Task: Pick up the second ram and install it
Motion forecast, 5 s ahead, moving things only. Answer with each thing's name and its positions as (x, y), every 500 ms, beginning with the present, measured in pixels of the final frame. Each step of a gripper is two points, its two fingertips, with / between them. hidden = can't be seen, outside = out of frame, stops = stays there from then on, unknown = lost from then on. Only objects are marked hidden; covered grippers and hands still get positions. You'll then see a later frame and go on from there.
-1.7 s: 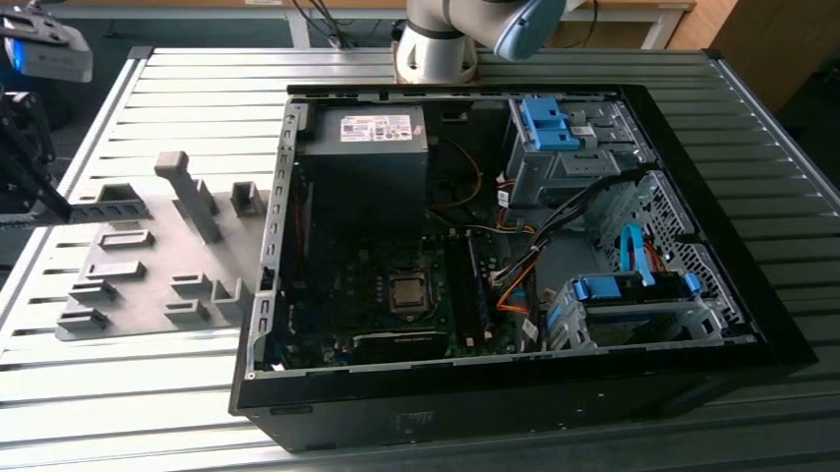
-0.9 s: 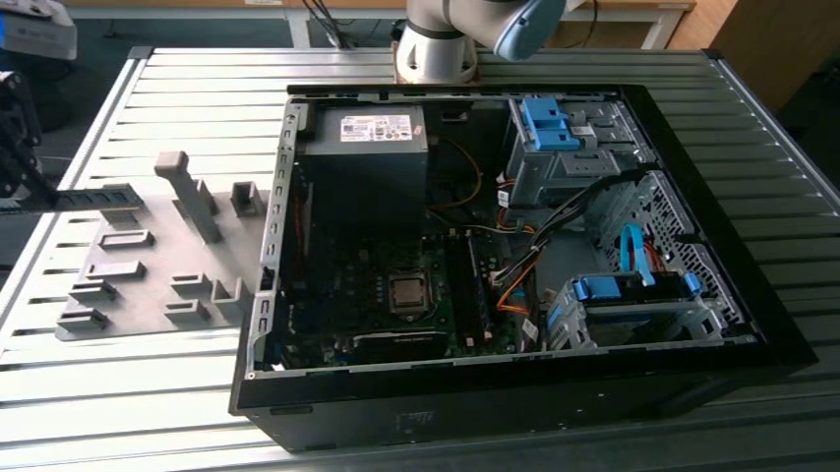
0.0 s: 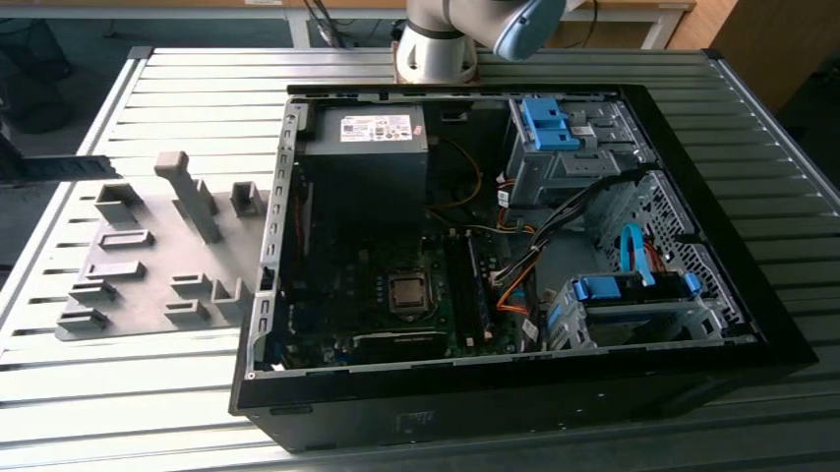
blue RAM stick: (22, 170) (11, 156) (4, 147) (4, 147) (4, 147) (8, 146) (22, 146) (37, 146) (44, 146) (50, 146) (53, 146)
gripper: (13, 189)/(11, 193) outside outside outside outside outside (9, 165)/(7, 170) (25, 165)/(23, 169) (33, 165)/(31, 169) (38, 164)/(36, 169) (41, 164)/(39, 168)

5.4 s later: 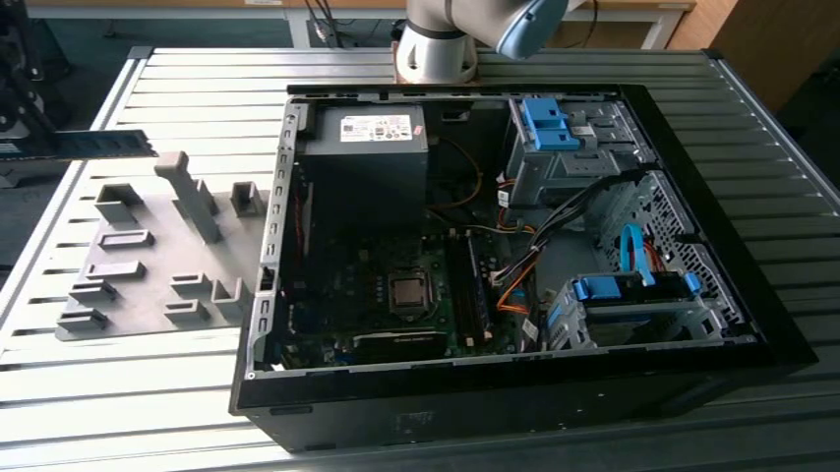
blue RAM stick: (55, 146) (60, 145) (66, 144) (75, 144) (85, 144) (101, 144) (117, 143) (136, 143) (166, 142) (195, 142) (223, 141)
gripper: (44, 164)/(42, 168) (47, 164)/(45, 168) (54, 164)/(52, 168) (62, 164)/(60, 168) (73, 163)/(71, 167) (88, 163)/(86, 167) (104, 162)/(103, 166) (125, 161)/(123, 165) (155, 160)/(154, 164) (184, 159)/(183, 163) (211, 158)/(210, 162)

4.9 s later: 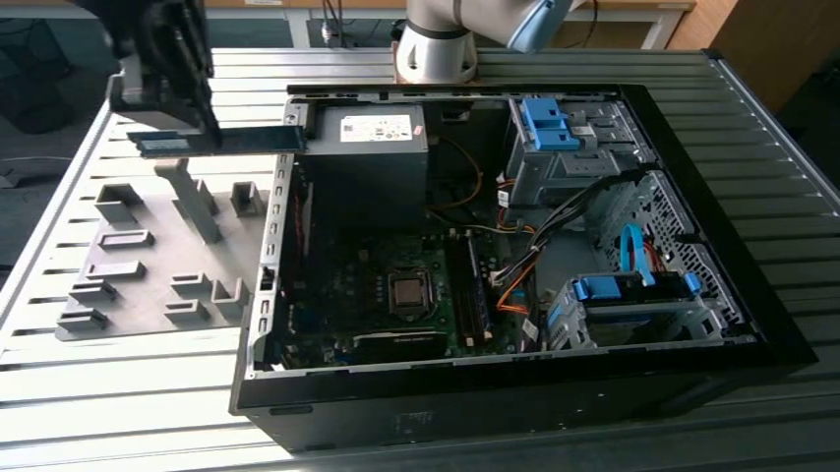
blue RAM stick: (218, 142) (244, 141) (271, 140) (290, 140) (298, 139) (321, 139) (348, 138) (375, 138) (404, 137) (427, 136) (433, 136)
gripper: (206, 158)/(205, 162) (231, 157)/(231, 161) (259, 156)/(258, 160) (276, 156)/(276, 160) (281, 155)/(281, 159) (307, 155)/(306, 158) (335, 154)/(335, 157) (363, 152)/(363, 156) (391, 151)/(391, 155) (417, 150)/(418, 154) (420, 150)/(420, 154)

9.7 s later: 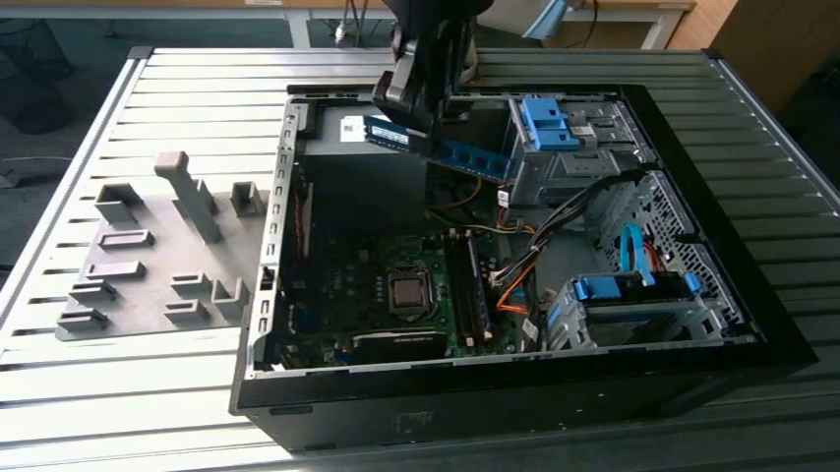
blue RAM stick: (436, 149) (436, 153) (436, 156) (437, 160) (437, 163) (437, 167) (437, 170) (436, 174) (436, 177) stops

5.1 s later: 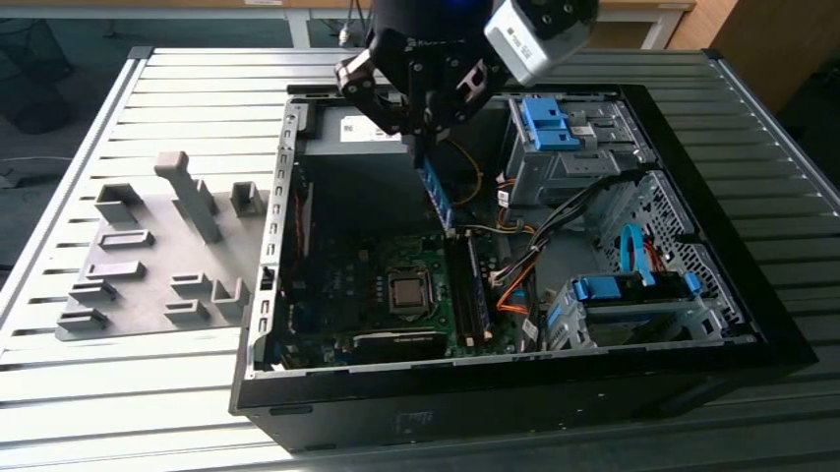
blue RAM stick: (432, 182) (429, 184) (428, 185) (428, 185) (428, 185) (431, 187) (435, 188) (445, 194) (455, 200) (459, 204) (463, 209)
gripper: (421, 172)/(416, 173) (420, 174)/(416, 174) (420, 174)/(416, 174) (420, 174)/(416, 175) (420, 174)/(416, 175) (424, 175)/(419, 175) (428, 176)/(423, 176) (439, 181)/(435, 182) (451, 187)/(446, 188) (456, 193)/(452, 194) (457, 194)/(452, 194)

